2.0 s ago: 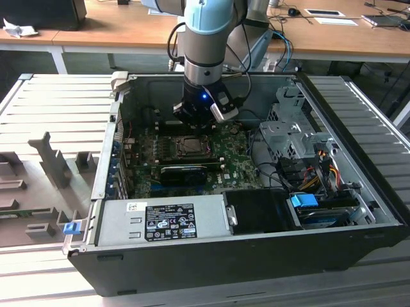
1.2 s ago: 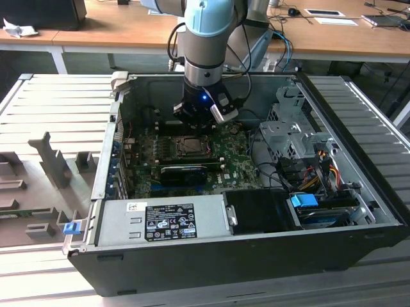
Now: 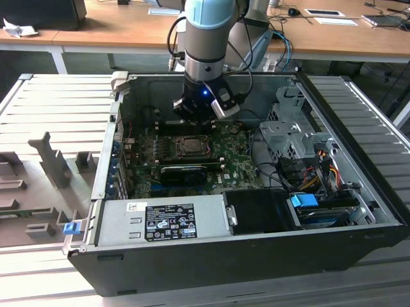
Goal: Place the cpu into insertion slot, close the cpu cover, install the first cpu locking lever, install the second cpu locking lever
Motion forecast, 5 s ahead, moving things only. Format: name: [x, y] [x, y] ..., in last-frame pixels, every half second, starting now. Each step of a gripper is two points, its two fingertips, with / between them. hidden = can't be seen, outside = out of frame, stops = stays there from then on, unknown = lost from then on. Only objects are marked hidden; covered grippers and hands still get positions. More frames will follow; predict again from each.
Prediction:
gripper: [199, 135]/[199, 135] [199, 136]/[199, 136] [199, 136]/[199, 136] [200, 138]/[199, 138] [200, 136]/[200, 137] [200, 128]/[200, 128] [201, 129]/[201, 129] [202, 132]/[201, 132] [203, 137]/[202, 137] [203, 140]/[203, 140] [204, 143]/[204, 143]

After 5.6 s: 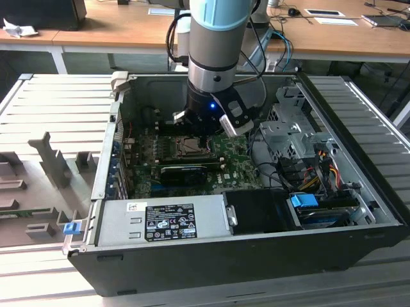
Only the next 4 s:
gripper: [204, 151]/[204, 151] [199, 154]/[199, 154] [190, 156]/[190, 156] [186, 158]/[186, 158] [185, 161]/[185, 161] [185, 160]/[185, 160] [182, 161]/[182, 161] [181, 162]/[180, 162] [178, 163]/[178, 163]

